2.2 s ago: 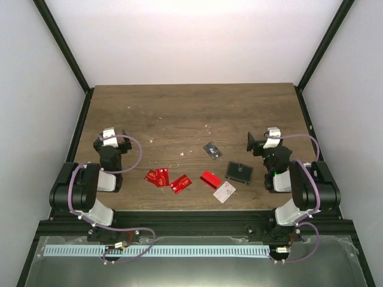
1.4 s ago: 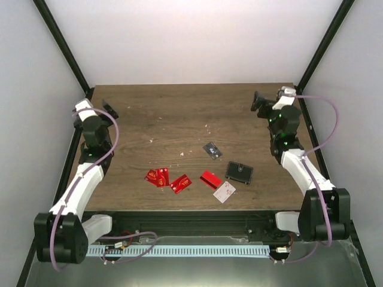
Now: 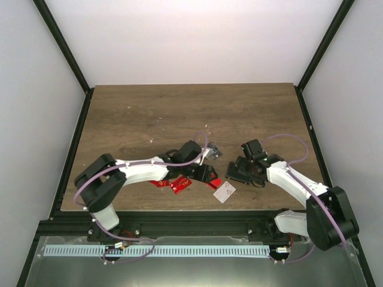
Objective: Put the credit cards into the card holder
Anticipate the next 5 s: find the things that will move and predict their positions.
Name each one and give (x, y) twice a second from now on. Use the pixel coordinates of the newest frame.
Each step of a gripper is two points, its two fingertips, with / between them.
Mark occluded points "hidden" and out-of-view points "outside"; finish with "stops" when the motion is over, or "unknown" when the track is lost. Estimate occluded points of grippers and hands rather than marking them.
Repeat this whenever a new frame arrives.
black card holder: (239, 172) (233, 170) (226, 165) (223, 163) (220, 163) (217, 163) (216, 162) (217, 163) (215, 163) (211, 162) (208, 152)
robot's left gripper: (208, 174)/(217, 177) (213, 175)/(222, 178) (205, 165)/(214, 167) (205, 159)/(214, 161) (206, 158)/(214, 160) (200, 159)/(208, 161) (197, 158)/(205, 159) (199, 161)/(207, 162) (202, 160)/(210, 160) (201, 159)/(209, 160) (196, 152)/(204, 153)
robot's right gripper: (236, 167)/(254, 176) (221, 171)/(234, 180) (221, 156)/(236, 162) (225, 167)/(235, 170) (226, 170)/(228, 170) (223, 169)/(223, 169) (218, 164)/(219, 165) (219, 168)/(232, 172) (220, 164)/(225, 165) (219, 164)/(219, 164) (217, 153)/(217, 153)

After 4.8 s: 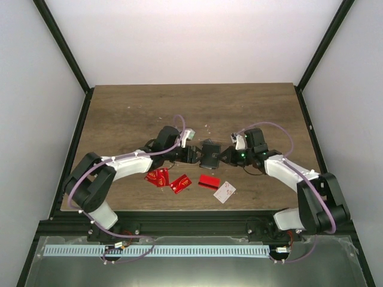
black card holder: (210, 156) (206, 148) (202, 148) (200, 149) (200, 150) (199, 148) (197, 146) (195, 142) (195, 143) (195, 146) (195, 154)
robot's left gripper: (198, 154)/(205, 155) (198, 151)/(203, 152) (198, 151)/(198, 151) (195, 152)/(196, 152) (197, 153)/(198, 153) (196, 153)/(197, 153) (195, 152)/(195, 152) (192, 146)/(192, 146) (193, 147)/(193, 147) (193, 148)/(194, 148) (191, 157)/(192, 157)
robot's right gripper: (218, 157)/(219, 157) (215, 150)/(215, 150) (214, 145)/(224, 146) (203, 148)/(216, 149) (200, 150)/(213, 151) (200, 149)/(214, 150) (216, 150)/(228, 153) (220, 143)/(230, 144) (203, 147)/(211, 147) (207, 148)/(207, 148) (206, 159)/(206, 159)

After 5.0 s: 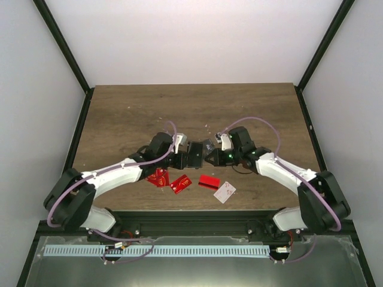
black card holder: (194, 155) (192, 163) (191, 163) (191, 162) (190, 161) (189, 162) (189, 161) (193, 160) stops
robot's left gripper: (191, 158)/(192, 158) (174, 157)/(189, 160) (179, 159)/(194, 164) (183, 160)/(197, 166) (181, 158)/(194, 163) (175, 153)/(186, 155) (171, 158)/(180, 159) (176, 161)/(181, 161) (178, 161)/(181, 161) (178, 162)/(181, 162) (176, 165)/(180, 166)
robot's right gripper: (205, 159)/(206, 159) (201, 166)/(202, 166) (200, 165)/(201, 165) (198, 162)/(199, 163) (199, 162)/(199, 162) (201, 165)/(201, 165) (209, 163)/(210, 163) (211, 158)/(214, 158) (205, 154)/(209, 154) (190, 159)/(192, 159) (183, 164)/(187, 164)

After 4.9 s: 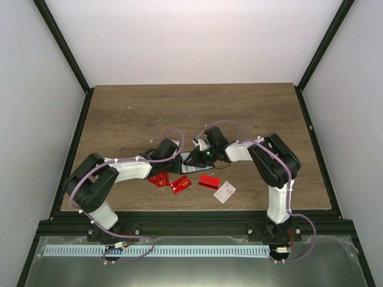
white patterned card: (224, 192) (224, 192) (224, 192) (224, 192) (225, 192) (225, 193) (228, 197) (230, 200) (230, 200) (230, 202) (231, 205)
robot's left gripper: (178, 164)/(181, 164) (170, 165)/(178, 165) (175, 171)/(183, 172) (203, 181)/(210, 185) (220, 181)/(226, 185) (223, 183)/(229, 186) (226, 189)/(232, 193) (228, 189)/(233, 193) (230, 186)/(236, 190) (230, 188)/(236, 191) (232, 194)/(237, 197)
robot's right gripper: (184, 164)/(187, 164) (183, 163)/(187, 164) (189, 156)/(195, 157) (215, 174)/(232, 179) (229, 193)/(246, 204) (229, 203)/(245, 215) (224, 201)/(235, 213) (225, 199)/(231, 207) (225, 199)/(234, 209) (223, 201)/(234, 211) (228, 207)/(239, 216)

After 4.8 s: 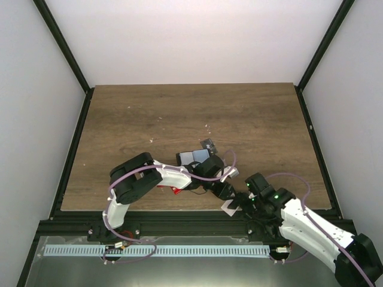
white patterned card: (232, 206) (230, 204) (229, 203) (221, 182) (209, 161) (194, 154) (193, 162) (192, 162) (190, 154) (188, 156) (188, 159)
robot's left gripper: (232, 194)/(237, 197) (232, 195)/(237, 198) (230, 194)/(235, 197) (202, 152)/(208, 154) (168, 143)/(176, 145) (172, 154)/(176, 159) (180, 162)/(180, 166) (186, 164)/(186, 166) (188, 154)/(188, 154) (184, 157)/(184, 157) (186, 158)/(186, 158)
robot's right gripper: (228, 207)/(240, 217) (229, 209)/(235, 216) (228, 209)/(229, 211) (224, 197)/(224, 198) (208, 161)/(208, 161) (197, 165)/(197, 165) (198, 172)/(198, 172) (197, 172)/(197, 172) (195, 159)/(198, 153) (206, 152)/(216, 152) (205, 151)/(213, 150)

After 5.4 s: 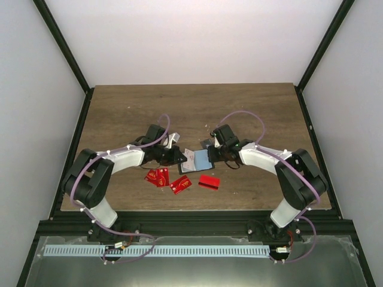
white patterned card: (189, 160) (190, 160) (191, 161) (192, 160) (193, 159) (194, 159) (195, 158) (195, 157) (196, 156) (198, 157) (199, 157)
robot's left gripper: (186, 160)/(186, 160) (187, 162)/(187, 162) (189, 161)/(189, 161) (191, 160)/(191, 160) (191, 159)/(191, 159) (191, 159)/(191, 159) (192, 158)/(192, 158) (192, 156)/(192, 156) (195, 155)/(195, 155) (196, 156)/(196, 156) (198, 156)/(198, 156)
robot's right gripper: (210, 154)/(210, 154) (211, 159)/(211, 159) (211, 163)/(211, 163) (211, 163)/(211, 163) (213, 158)/(217, 158) (214, 162)/(219, 162) (215, 162)/(215, 162) stops

